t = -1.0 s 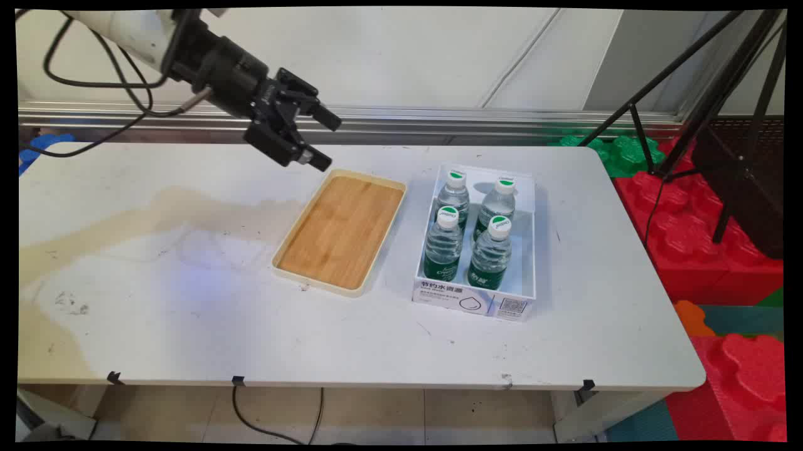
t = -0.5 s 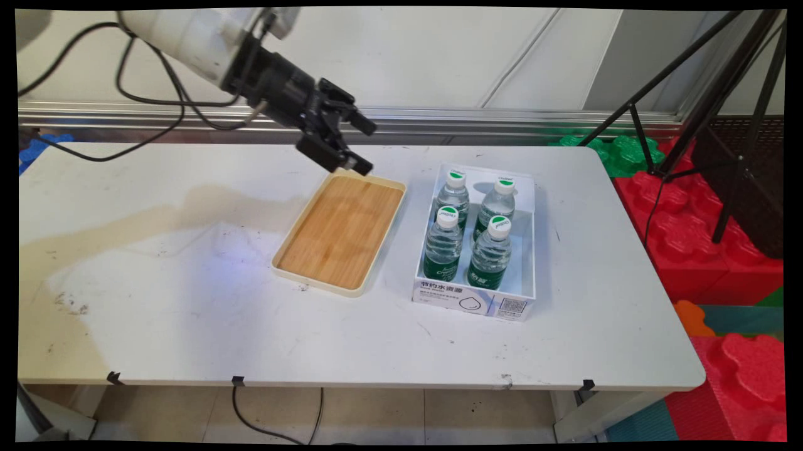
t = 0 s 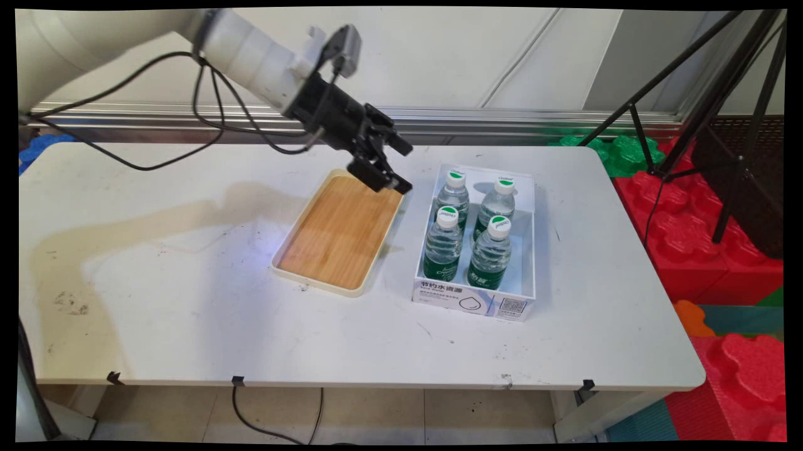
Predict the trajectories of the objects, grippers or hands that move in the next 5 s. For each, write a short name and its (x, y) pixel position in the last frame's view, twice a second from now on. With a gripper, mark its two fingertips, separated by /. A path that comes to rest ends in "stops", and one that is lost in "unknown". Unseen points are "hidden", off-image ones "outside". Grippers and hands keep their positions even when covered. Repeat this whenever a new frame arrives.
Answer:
water bottle with green label: (450, 210) (450, 210) (450, 210) (452, 208) (455, 203) (454, 194) (440, 176) (414, 154) (386, 137) (365, 127) (358, 127)
black two-finger gripper: (408, 189)/(410, 150) (428, 206)/(430, 169) (436, 218)/(441, 182) (443, 218)/(450, 187) (453, 212)/(459, 190) (452, 205)/(457, 182) (443, 191)/(448, 167) (419, 167)/(424, 143) (391, 149)/(396, 125) (370, 138)/(375, 115) (364, 138)/(369, 115)

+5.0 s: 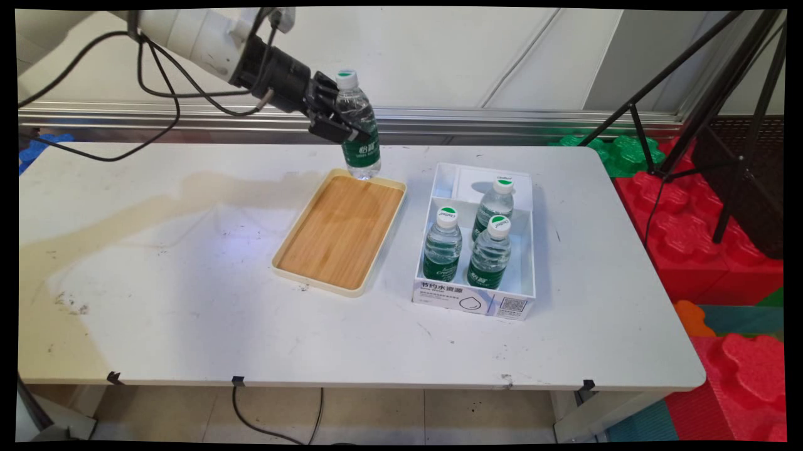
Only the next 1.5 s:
water bottle with green label: (358, 127) (363, 145) (370, 160) (375, 164)
black two-finger gripper: (364, 138)/(369, 115) (370, 156)/(374, 134) (375, 170)/(379, 148) (380, 174)/(384, 152)

